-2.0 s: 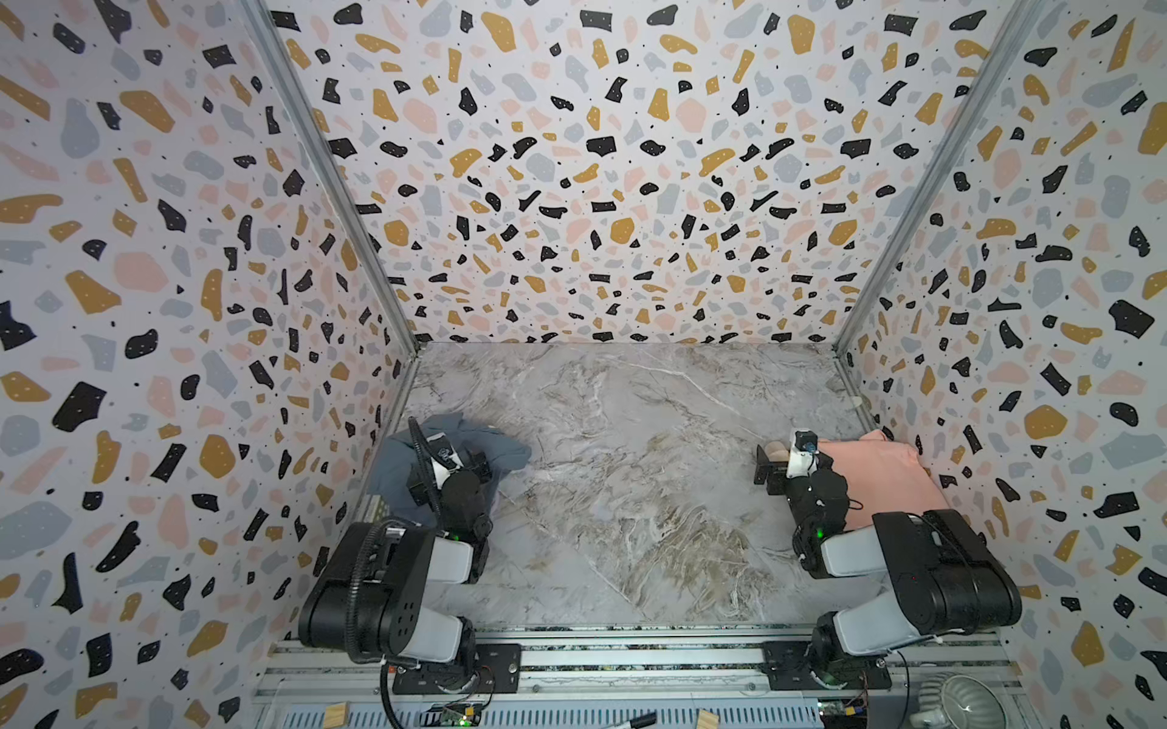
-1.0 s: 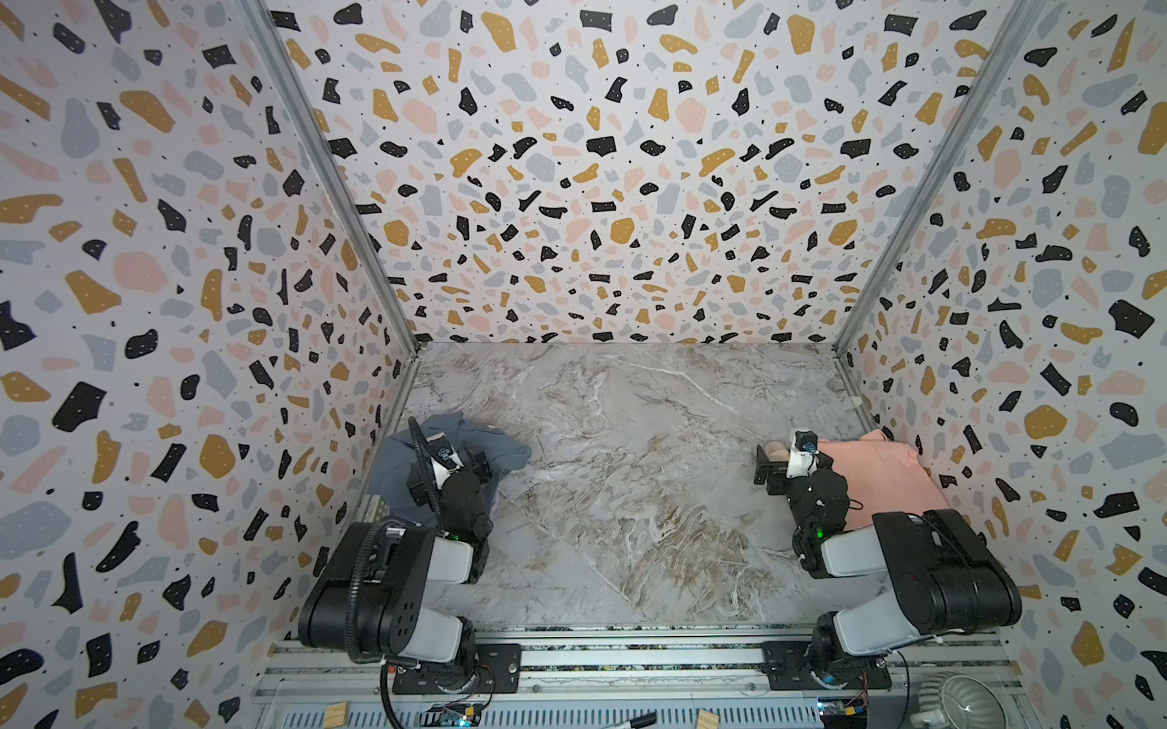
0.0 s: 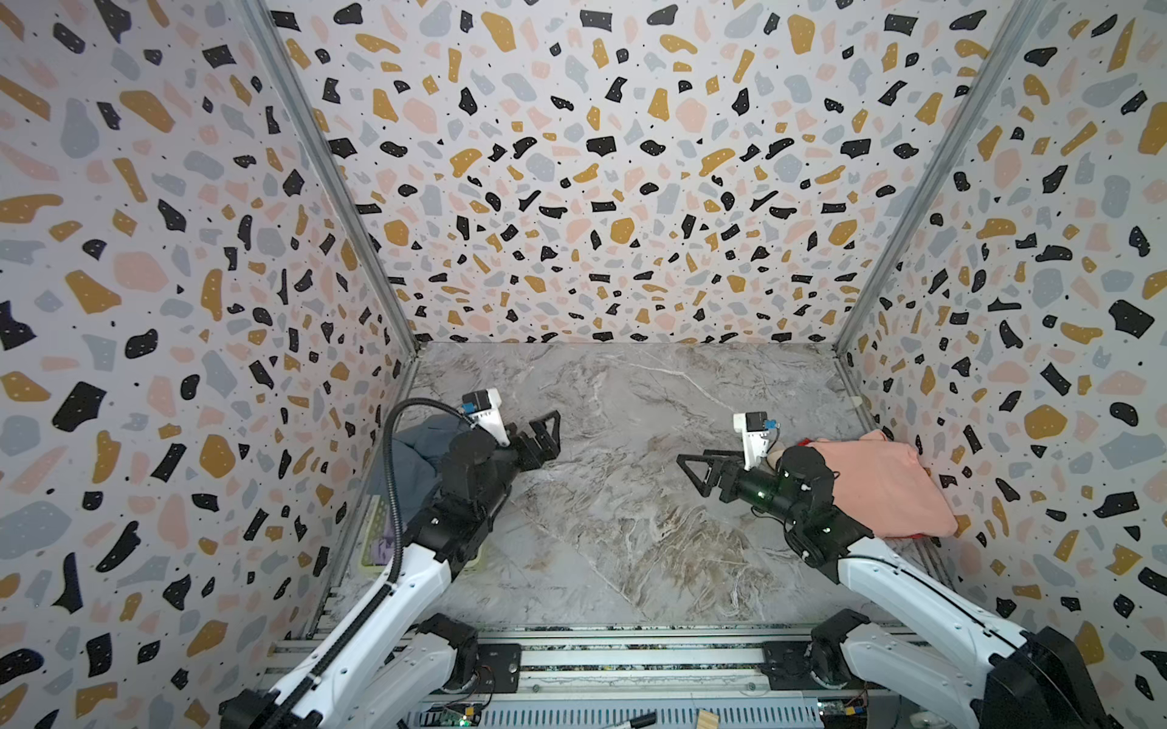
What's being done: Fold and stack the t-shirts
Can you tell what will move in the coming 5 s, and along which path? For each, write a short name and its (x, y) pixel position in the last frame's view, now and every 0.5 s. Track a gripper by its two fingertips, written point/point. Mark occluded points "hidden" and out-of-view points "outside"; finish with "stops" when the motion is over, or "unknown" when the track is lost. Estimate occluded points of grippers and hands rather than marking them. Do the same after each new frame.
grey-blue t-shirt: (439, 468) (439, 468) (439, 468) (439, 468) (444, 467) (479, 467) (564, 478) (595, 479) (595, 477) (598, 467) (608, 453)
robot's left gripper: (515, 427)/(555, 415) (495, 434)/(539, 417) (448, 441)/(493, 418) (470, 432)/(512, 411) (464, 433)/(506, 412) (463, 420)/(509, 404) (511, 416)/(549, 410) (485, 448)/(528, 437) (491, 454)/(505, 450) (498, 423)/(499, 423) (532, 382)/(563, 376)
robot's right gripper: (681, 459)/(703, 455) (648, 441)/(669, 443) (560, 458)/(574, 451) (528, 463)/(535, 460) (518, 457)/(518, 457) (568, 368)/(568, 367) (658, 380)/(676, 373) (660, 432)/(692, 427) (643, 465)/(674, 460) (641, 460)/(670, 456) (695, 428)/(728, 430)

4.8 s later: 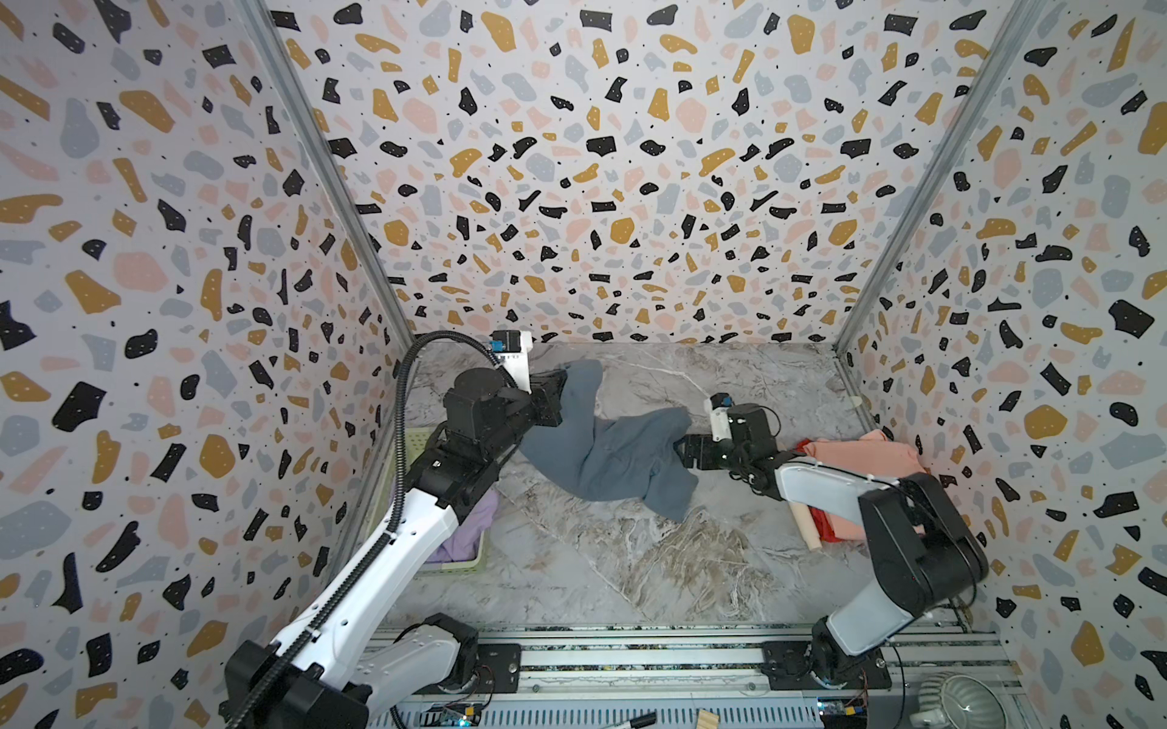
grey-blue t-shirt: (605, 445) (615, 468) (616, 470) (626, 426) (649, 379) (677, 439) (673, 441) (633, 457) (611, 473) (615, 479) (621, 485)
robot's left gripper: (560, 372)/(563, 372) (539, 417)/(573, 413) (591, 456)/(614, 458) (604, 400)/(605, 400) (519, 389)/(563, 384) (569, 420)/(608, 420) (613, 422)/(648, 419) (603, 399)/(633, 393) (573, 374)/(604, 370) (566, 399)/(597, 394) (636, 413)/(663, 424)
robot's right gripper: (675, 443)/(705, 443) (690, 441)/(721, 443) (649, 430)/(674, 429) (677, 390)/(678, 390) (680, 405)/(704, 391) (697, 412)/(732, 402) (685, 440)/(713, 440) (599, 487)/(618, 481) (612, 414)/(632, 403) (664, 424)/(690, 421) (710, 431)/(739, 432)

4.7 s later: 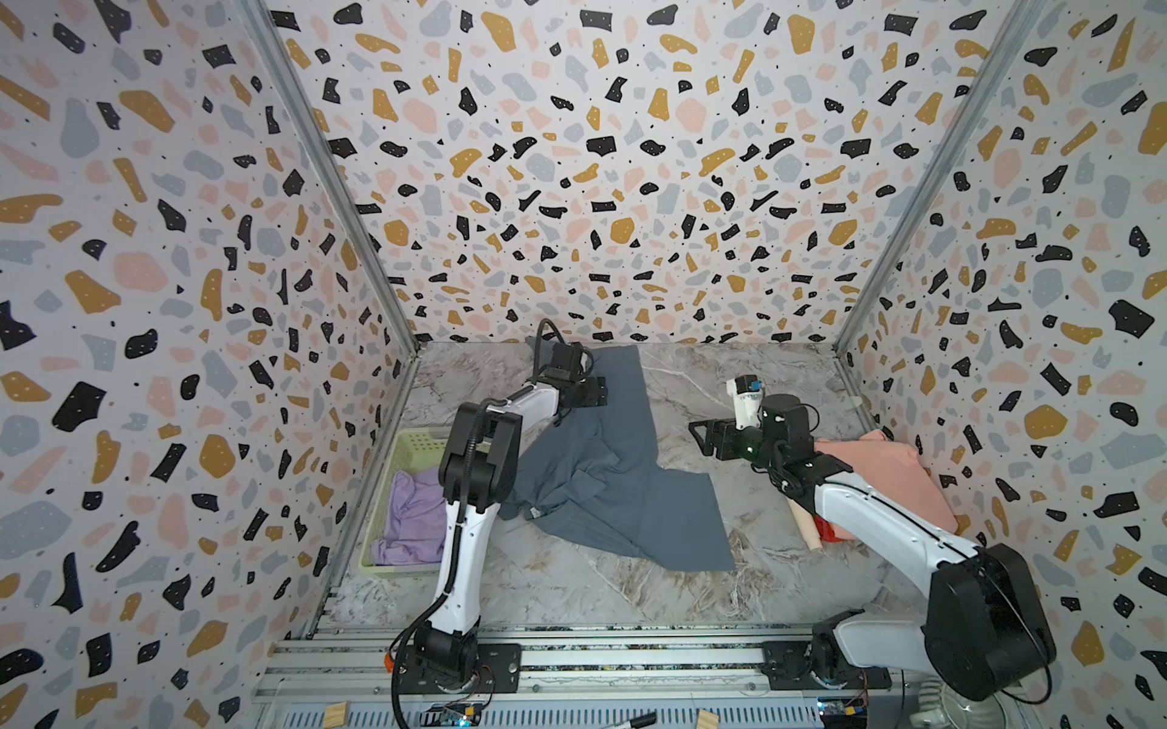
grey-blue t-shirt: (615, 479) (627, 491) (638, 501) (638, 501) (638, 501) (638, 501) (626, 496) (586, 468) stops
light green plastic basket: (430, 498) (430, 498) (430, 498) (419, 500) (390, 507) stops
lilac t-shirt: (434, 516) (434, 514) (433, 512) (421, 513) (395, 520) stops
robot's left gripper: (582, 395)/(612, 393) (621, 424)/(649, 436) (543, 452)/(582, 447) (487, 484)/(526, 470) (500, 461)/(539, 455) (566, 486)/(599, 486) (559, 453)/(582, 448) (531, 410)/(559, 402) (483, 514)/(518, 498) (481, 563)/(513, 539) (499, 578)/(517, 563)
robot's right gripper: (690, 426)/(717, 424) (707, 434)/(735, 435) (668, 427)/(692, 428) (660, 430)/(682, 434) (673, 428)/(698, 432) (672, 410)/(695, 413) (668, 442)/(689, 442) (679, 441)/(704, 442) (717, 442)/(749, 449) stops

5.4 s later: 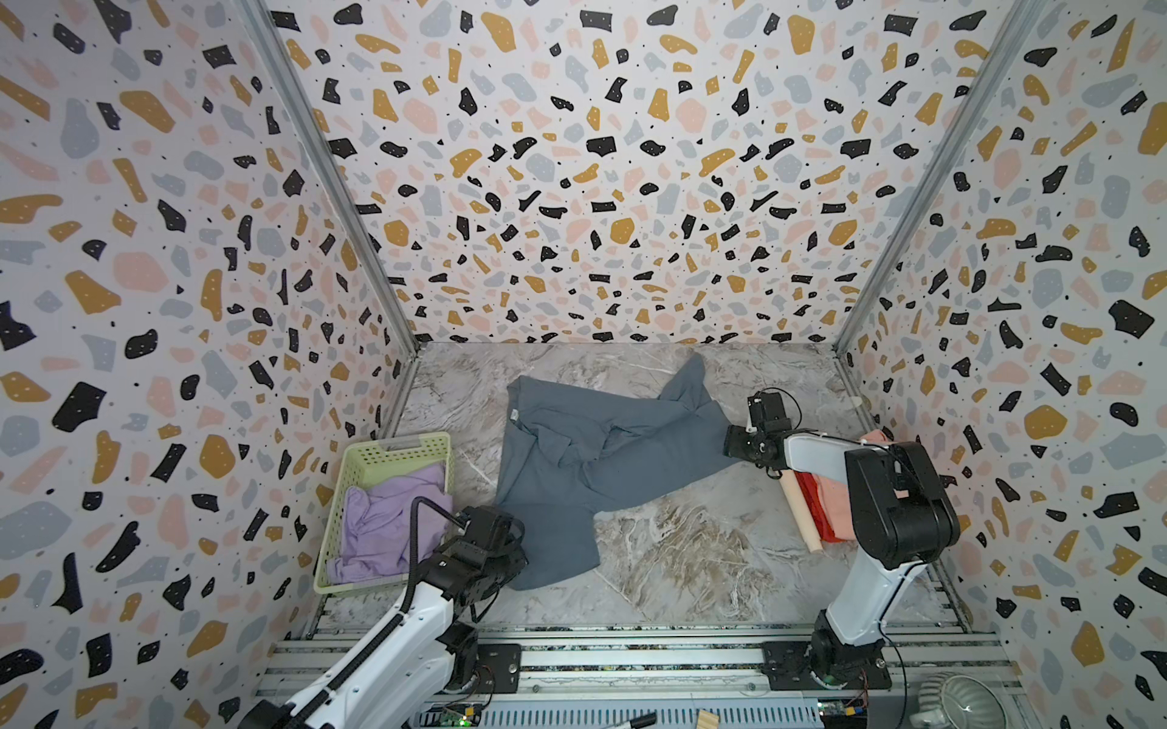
grey-blue t-shirt: (591, 467) (607, 448) (616, 404) (628, 429) (611, 319) (622, 381) (631, 439) (629, 440) (627, 441) (624, 450) (628, 453)
robot's left gripper: (513, 561)/(514, 560) (517, 483)/(518, 482) (439, 339)/(440, 339) (496, 294)/(497, 294) (444, 175)/(446, 174) (495, 407)/(496, 407) (515, 514)/(516, 514) (506, 521)/(507, 520) (499, 529)/(500, 528) (497, 531)/(498, 531) (517, 525)/(518, 524)
robot's right gripper: (725, 440)/(748, 447) (728, 446)/(729, 446) (799, 304)/(800, 304) (753, 310)/(754, 310) (808, 242)/(809, 242) (762, 436)/(762, 436) (756, 482)/(757, 482) (766, 476)/(766, 476) (767, 479)/(768, 479) (765, 483)/(766, 483) (765, 491)/(765, 491)

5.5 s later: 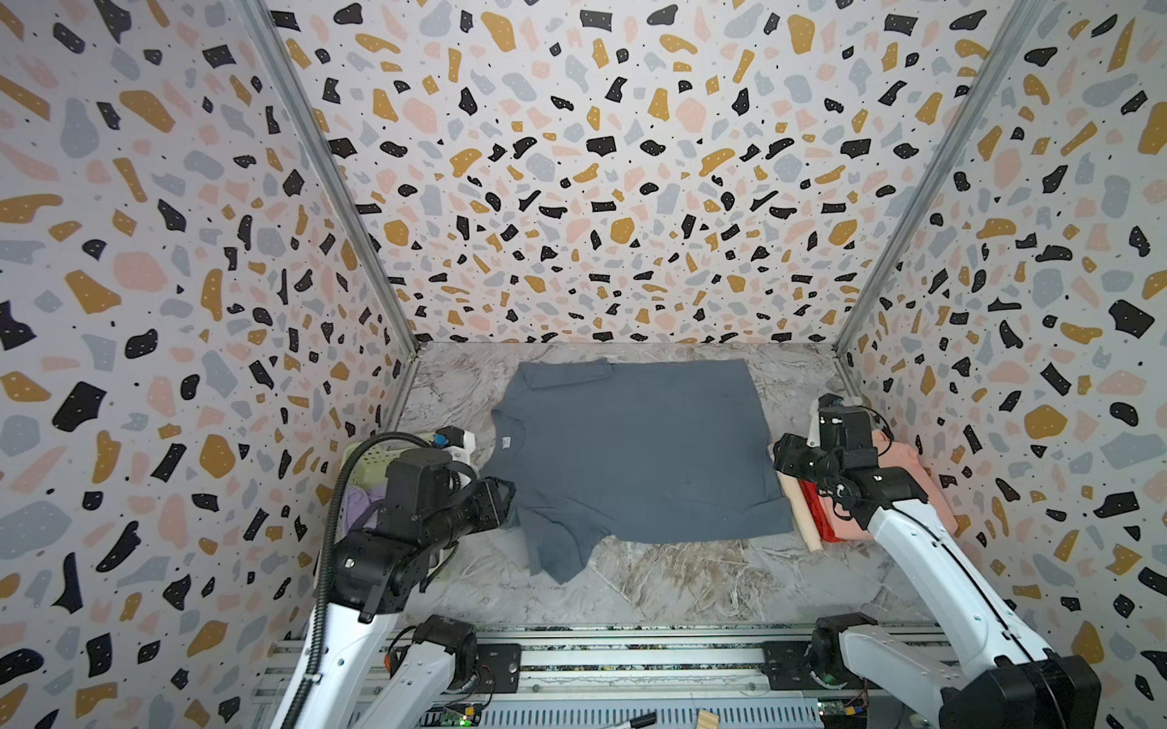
grey-blue t-shirt: (633, 456) (633, 456) (633, 456) (629, 458) (622, 468) (622, 468) (622, 469) (622, 473) (620, 483) stops
robot's left gripper: (498, 491)/(515, 487) (540, 538)/(560, 535) (551, 547)/(581, 547) (575, 575)/(605, 579) (588, 538)/(622, 544) (543, 440)/(580, 435) (549, 404)/(586, 396) (534, 420)/(566, 411) (527, 419)/(561, 410) (538, 384)/(561, 380) (538, 377)/(559, 374)
robot's right gripper: (773, 445)/(799, 453) (743, 464)/(767, 471) (734, 472)/(761, 480) (736, 476)/(764, 485) (738, 474)/(766, 483) (718, 399)/(749, 406) (700, 389)/(726, 397) (706, 409)/(731, 418) (713, 414)/(740, 423) (729, 370)/(756, 378) (734, 374)/(760, 382)

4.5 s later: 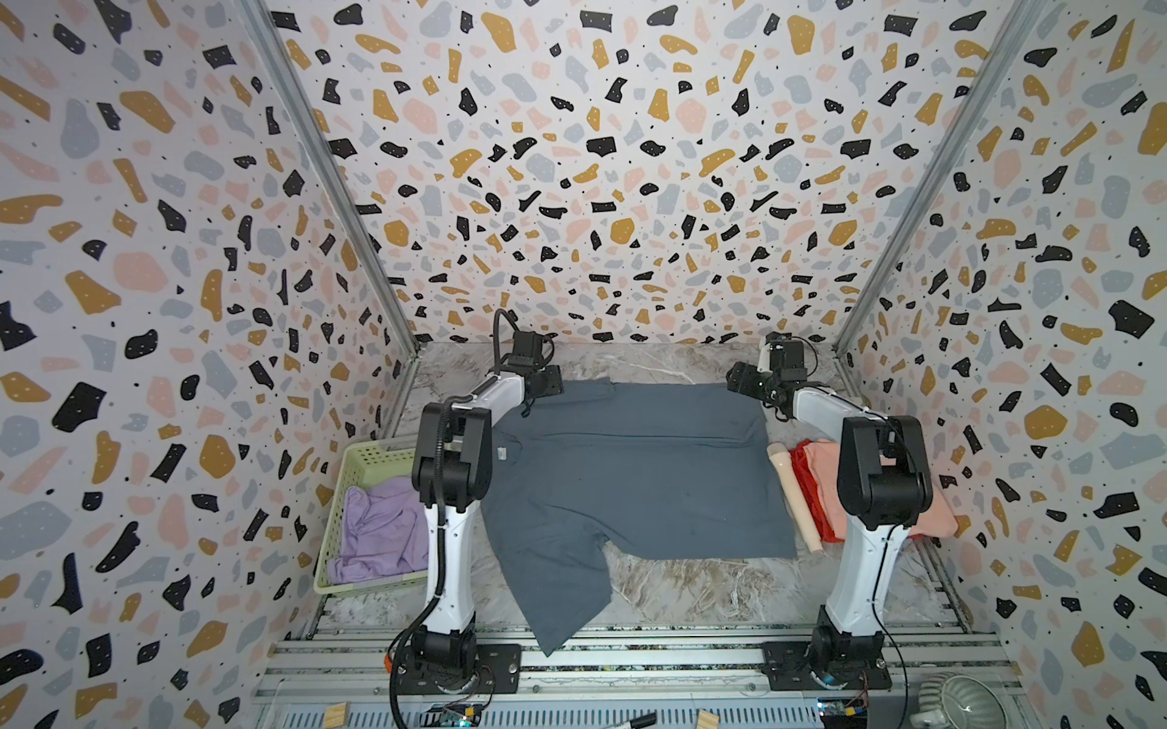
robot's left gripper: (538, 385)/(561, 381) (538, 375)/(559, 372) (545, 380)/(551, 379) (548, 377)/(549, 377) (561, 316)/(562, 316) (549, 339)/(572, 330) (546, 344)/(573, 337) (550, 390)/(575, 379) (530, 413)/(558, 403) (525, 352)/(554, 346) (526, 360)/(552, 353)
robot's right gripper: (729, 372)/(756, 380) (734, 374)/(760, 382) (738, 377)/(765, 385) (736, 378)/(758, 386) (740, 380)/(751, 385) (735, 377)/(751, 384) (727, 376)/(746, 384) (708, 388)/(727, 395) (727, 404)/(748, 411) (732, 361)/(758, 369) (722, 371)/(750, 378)

